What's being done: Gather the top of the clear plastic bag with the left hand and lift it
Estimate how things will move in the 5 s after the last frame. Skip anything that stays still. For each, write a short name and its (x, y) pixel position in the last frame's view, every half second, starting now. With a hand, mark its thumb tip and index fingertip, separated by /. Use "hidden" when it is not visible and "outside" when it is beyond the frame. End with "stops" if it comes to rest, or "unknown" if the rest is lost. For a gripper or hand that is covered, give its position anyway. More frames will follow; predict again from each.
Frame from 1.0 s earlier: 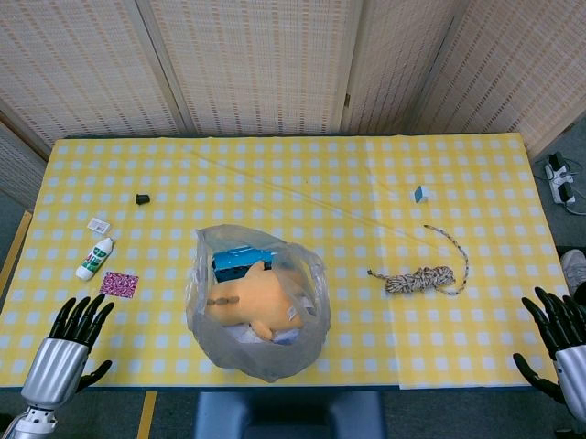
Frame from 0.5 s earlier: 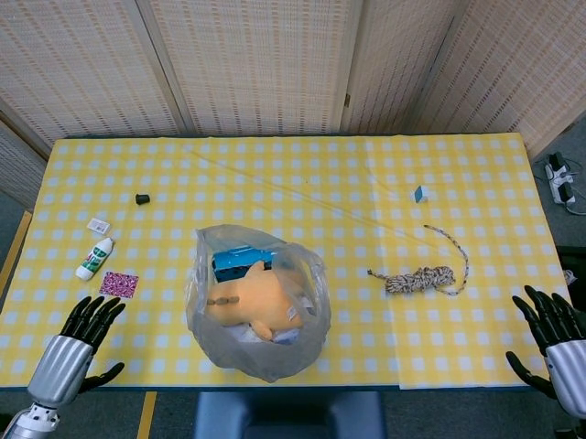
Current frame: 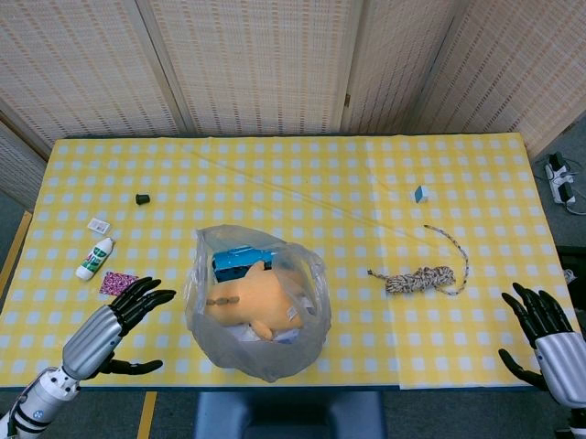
clear plastic bag with contents: (258, 302) (258, 302) (258, 302) (264, 303) (263, 305) (264, 309) (265, 310) (265, 312) (267, 308) (266, 311) (266, 314)
left robot hand: (162, 363)/(176, 293) (174, 342)/(187, 278) (190, 345)/(203, 284) (211, 365)/(238, 303) (232, 370)/(267, 306) (244, 378)/(285, 310) (249, 390)/(292, 317) (261, 391)/(303, 312) (272, 375)/(315, 294) (281, 380)/(327, 299) (287, 389)/(335, 309)

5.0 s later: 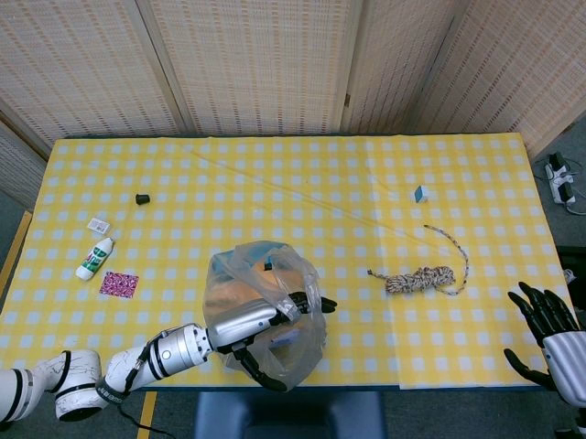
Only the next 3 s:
left robot hand: (287, 389)/(335, 309) (290, 399)/(346, 320) (297, 397)/(354, 314) (306, 386)/(361, 301) (314, 369)/(353, 313) (303, 326)/(334, 307) (286, 296)/(321, 275)

